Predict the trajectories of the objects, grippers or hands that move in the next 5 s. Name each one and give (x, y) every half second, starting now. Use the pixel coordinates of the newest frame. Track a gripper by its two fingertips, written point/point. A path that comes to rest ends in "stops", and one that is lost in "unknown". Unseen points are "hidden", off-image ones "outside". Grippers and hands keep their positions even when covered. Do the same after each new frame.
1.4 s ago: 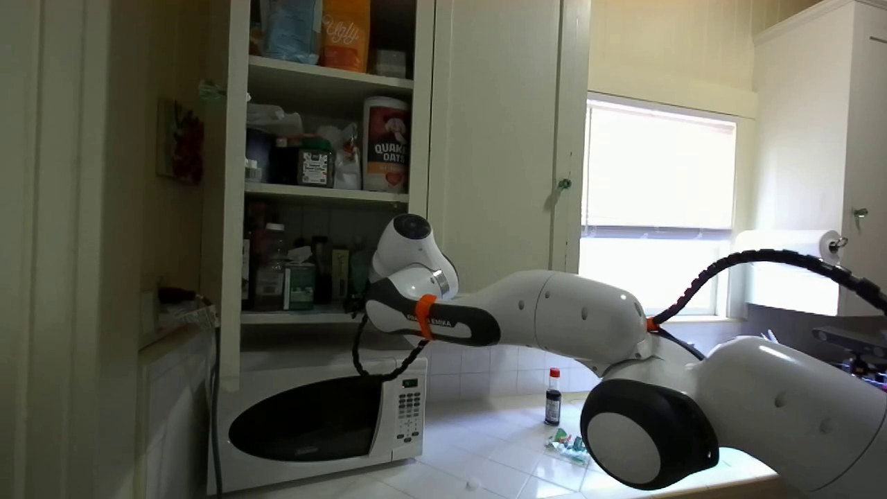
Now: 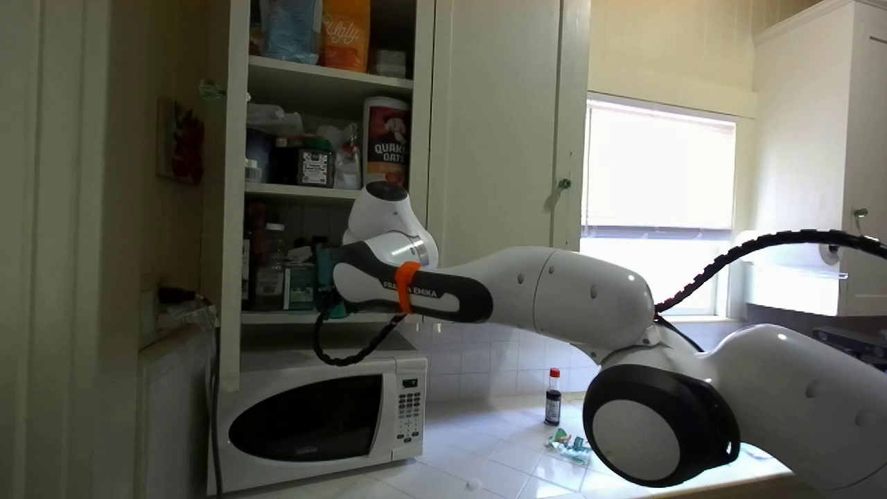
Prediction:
teal cloth: (331, 268) hidden hidden hidden hidden hidden (375, 347) (379, 350) (383, 352) (376, 344) (346, 332)
gripper: (355, 309)/(329, 315) (376, 355)/(348, 359) (389, 389)/(361, 390) (390, 397)/(362, 397) (387, 380)/(350, 380) (383, 359)/(342, 361) (398, 341)/(357, 348) (410, 351)/(381, 357) (408, 355)/(402, 356) (407, 345)/(399, 347) (403, 335)/(374, 340)

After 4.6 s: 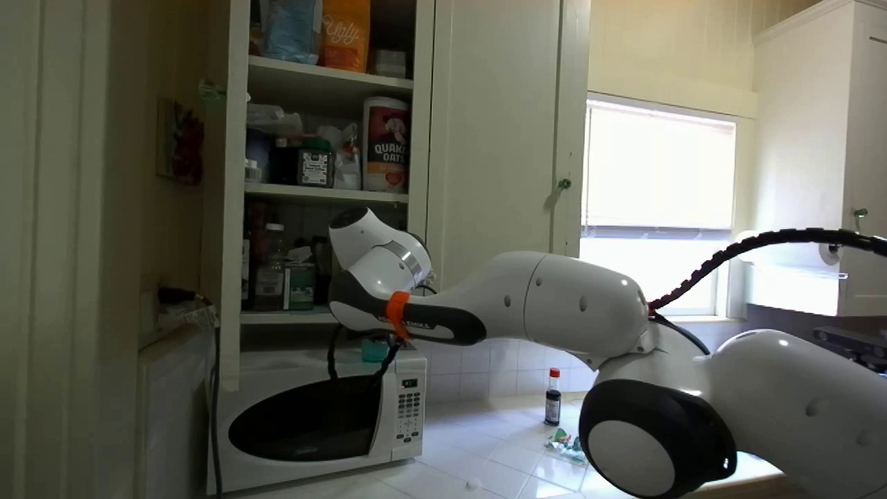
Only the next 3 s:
teal cloth: (374, 342) (339, 329) hidden hidden (338, 308) stops
gripper: (407, 342)/(395, 345) (402, 336)/(369, 341) (391, 359)/(353, 363) (383, 352)/(345, 362) (355, 425)/(314, 438) (351, 462)/(308, 479) (369, 468)/(322, 489)

